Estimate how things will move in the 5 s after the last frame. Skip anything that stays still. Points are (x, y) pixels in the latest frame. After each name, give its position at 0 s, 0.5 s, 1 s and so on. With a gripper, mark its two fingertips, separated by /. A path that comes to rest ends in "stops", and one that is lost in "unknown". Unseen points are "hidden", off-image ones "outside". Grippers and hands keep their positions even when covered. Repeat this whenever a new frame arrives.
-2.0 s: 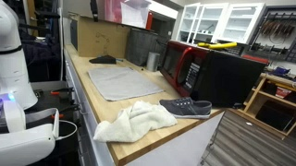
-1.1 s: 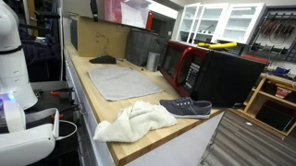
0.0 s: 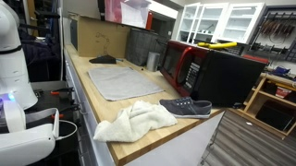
gripper: (104, 21)/(103, 19) (111, 24)/(111, 21) (119, 39)/(120, 35) (128, 49)/(128, 45) (129, 49)/(129, 44) (125, 63)/(128, 57) (113, 77)/(120, 70) (113, 91)/(120, 83) (106, 104)/(115, 94) (108, 106)/(114, 100) (112, 102)/(113, 101)

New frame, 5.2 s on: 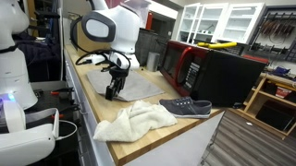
grey towel: (123, 84) (124, 82) (123, 81) (122, 79) (120, 77) (117, 76) (116, 75) (116, 75) (116, 75) (114, 75) (112, 75)
gripper: (115, 100)/(115, 100) (122, 87)/(122, 87) (123, 77)/(123, 77) (122, 69)/(122, 69) (116, 66)/(116, 66) (109, 66)/(109, 66) (103, 63)/(103, 63) (99, 64)/(99, 64) (95, 71)/(95, 71) (87, 73)/(87, 73) (89, 69)/(85, 69)

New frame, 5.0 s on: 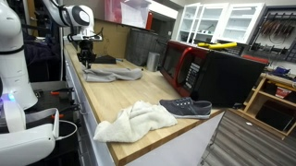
gripper: (89, 69)/(85, 69) (107, 62)/(100, 59) (115, 60)/(113, 55) (116, 60)/(115, 54) (119, 60)/(118, 54) (121, 62)/(121, 57) (124, 64)/(123, 59) (125, 69)/(124, 63) (124, 72)/(123, 66) (124, 73)/(123, 69) (124, 73)/(124, 71)

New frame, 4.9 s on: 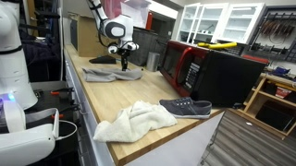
gripper: (124, 73)/(124, 71) (124, 73)/(124, 73) (124, 72)/(124, 71) (126, 73)/(124, 70) (124, 74)/(124, 73) (123, 73)/(123, 73) (122, 73)/(120, 70) (123, 73)/(120, 69) (122, 74)/(120, 72) (123, 71)/(123, 71) (125, 64)/(125, 64)

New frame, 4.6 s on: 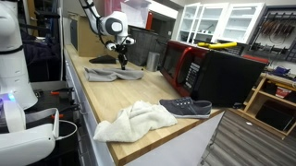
gripper: (124, 70)/(123, 69) (124, 64)/(124, 64) (121, 63)/(121, 63) (122, 63)/(120, 62) (128, 62)/(122, 60) (132, 65)/(126, 63) (134, 68)/(128, 66) (135, 69)/(129, 66) (133, 70)/(130, 69) (131, 69)/(131, 69) (132, 62)/(131, 62)

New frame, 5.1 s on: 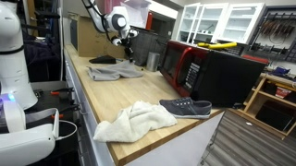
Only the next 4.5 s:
gripper: (131, 62)/(131, 62) (129, 58)/(129, 58) (127, 57)/(126, 57) (135, 55)/(131, 53) (139, 64)/(136, 60) (138, 73)/(137, 68) (141, 75)/(139, 71) (139, 76)/(139, 75) (142, 73)/(142, 73) (153, 69)/(152, 68)

